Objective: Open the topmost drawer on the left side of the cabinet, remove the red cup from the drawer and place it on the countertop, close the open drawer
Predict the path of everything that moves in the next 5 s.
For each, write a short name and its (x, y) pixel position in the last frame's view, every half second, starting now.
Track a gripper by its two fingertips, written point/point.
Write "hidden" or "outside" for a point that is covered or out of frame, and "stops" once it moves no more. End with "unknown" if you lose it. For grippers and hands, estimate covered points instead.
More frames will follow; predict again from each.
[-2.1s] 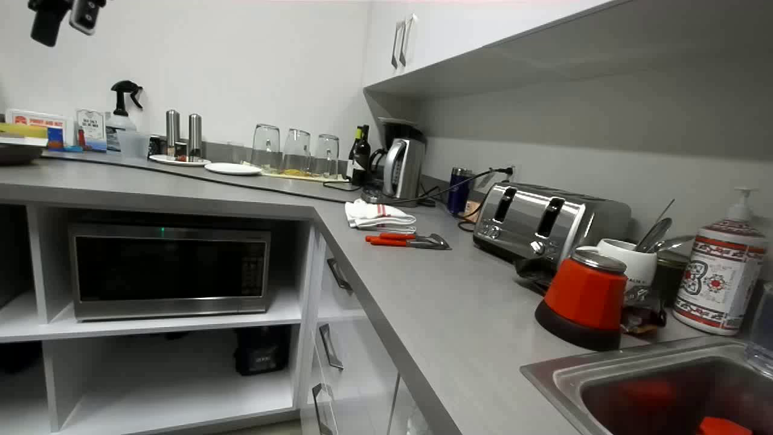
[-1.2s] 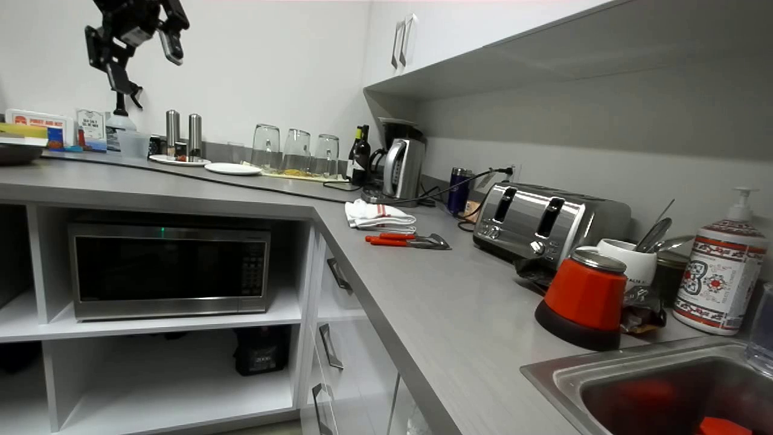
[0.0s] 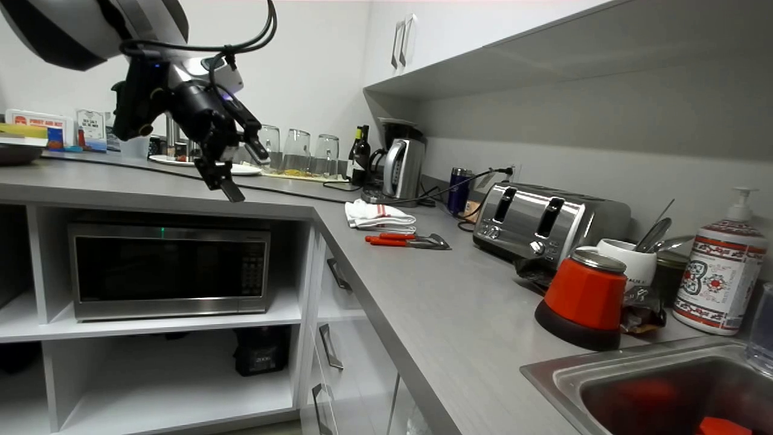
gripper: (267, 165)/(244, 201) (263, 170)/(240, 207) (281, 189)/(257, 228) (304, 221)/(285, 259) (312, 248)/(295, 283) (314, 270)/(299, 304) (330, 266)/(318, 300) (336, 261)/(325, 295) (335, 262)/(324, 296) (330, 263)/(320, 297) (338, 268)/(332, 286)

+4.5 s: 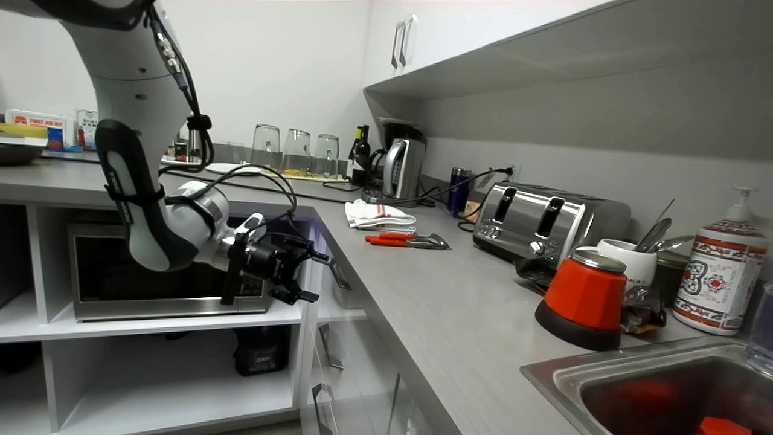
gripper: (330, 263)/(319, 297) (338, 267)/(332, 286) (336, 279)/(336, 280) (342, 268)/(340, 274) (342, 269)/(336, 290) (345, 270)/(338, 292) (348, 276)/(346, 282) (347, 276)/(346, 282) (343, 273)/(343, 279) (335, 273)/(334, 279) (326, 273)/(326, 279)

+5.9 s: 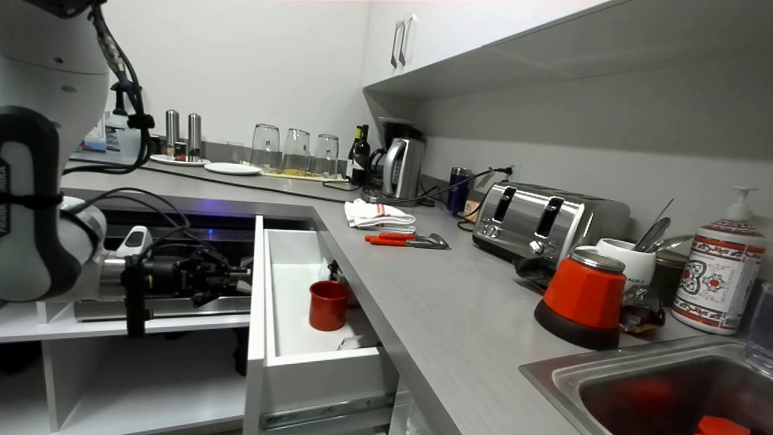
white drawer: (316, 327) (295, 328) (273, 328) (265, 329) stops
red cup: (330, 306) (308, 307) (285, 309) (277, 309) stops
gripper: (251, 273)/(250, 280) (213, 272)/(211, 280) (195, 238)/(190, 264) (208, 176)/(204, 206) (254, 168)/(246, 194) (289, 192)/(274, 213) (292, 210)/(274, 229) (299, 237)/(278, 255) (304, 264)/(278, 275) (305, 278)/(279, 285) (314, 284)/(288, 290)

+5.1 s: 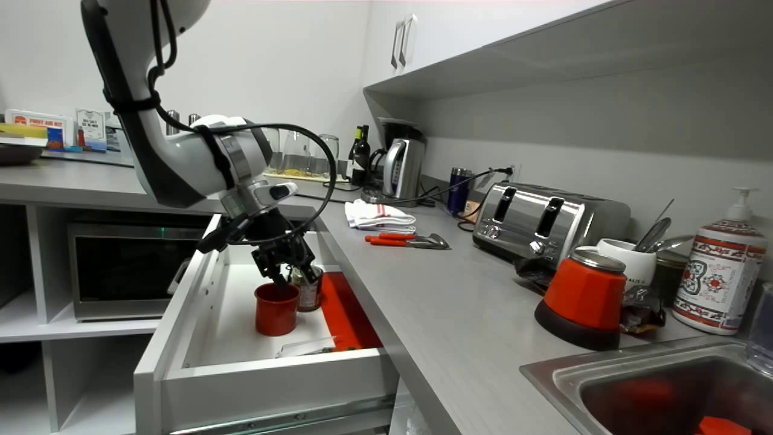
red cup: (277, 309) (275, 309) (280, 309) (287, 303) (285, 287) (276, 255) (287, 221) (316, 199) (351, 209) (374, 222) (392, 237)
gripper: (314, 286)/(288, 292) (312, 301)/(287, 308) (310, 308)/(299, 312) (308, 305)/(305, 306) (302, 286)/(300, 287) (292, 259)/(290, 259) (305, 220)/(303, 220) (334, 202)/(332, 202) (364, 218)/(363, 218) (385, 231)/(383, 231) (404, 247)/(402, 246)

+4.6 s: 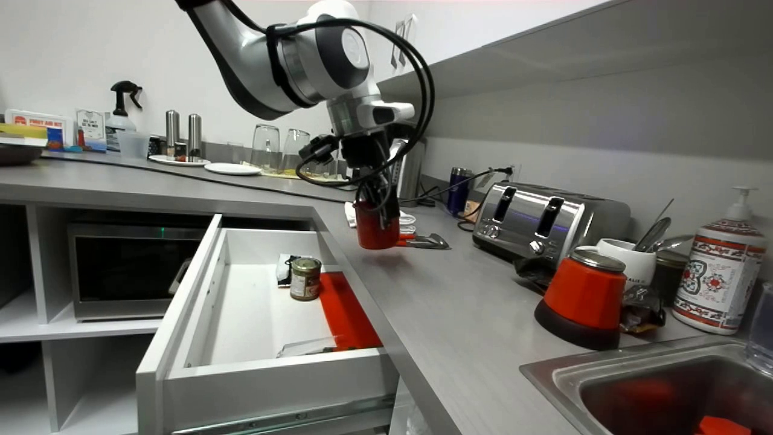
red cup: (378, 225) (395, 240) (408, 254) (407, 254) (404, 251) stops
gripper: (389, 235)/(388, 234) (407, 251)/(405, 250) (422, 265)/(419, 264) (429, 271)/(417, 265) (423, 256)/(408, 250) (422, 243)/(409, 237) (418, 203)/(406, 199) (362, 162)/(347, 164) (286, 169)/(267, 174) (248, 191)/(225, 197) (234, 218)/(208, 229)

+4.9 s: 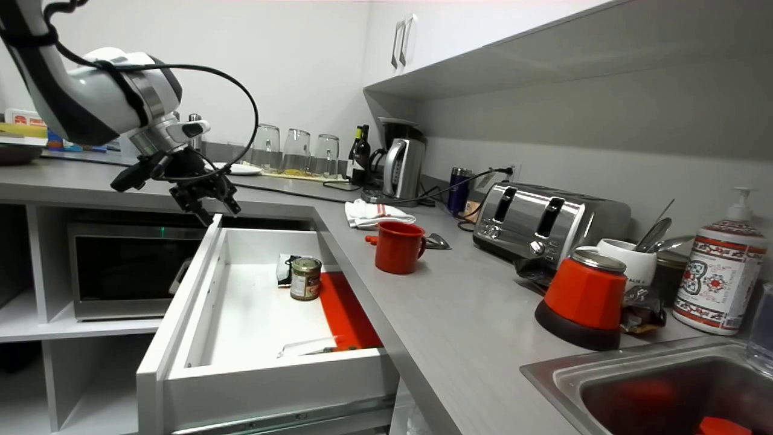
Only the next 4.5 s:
white drawer: (265, 329) (265, 329) (265, 329) (265, 329) (265, 329) (265, 329) (272, 329) (287, 329) (309, 329) (331, 329)
gripper: (239, 216)/(213, 224) (219, 216)/(191, 232) (208, 230)/(179, 249) (198, 236)/(170, 261) (187, 243)/(157, 270) (193, 257)/(161, 284) (202, 264)/(167, 289) (219, 267)/(184, 287) (249, 271)/(216, 288) (284, 280)/(253, 296)

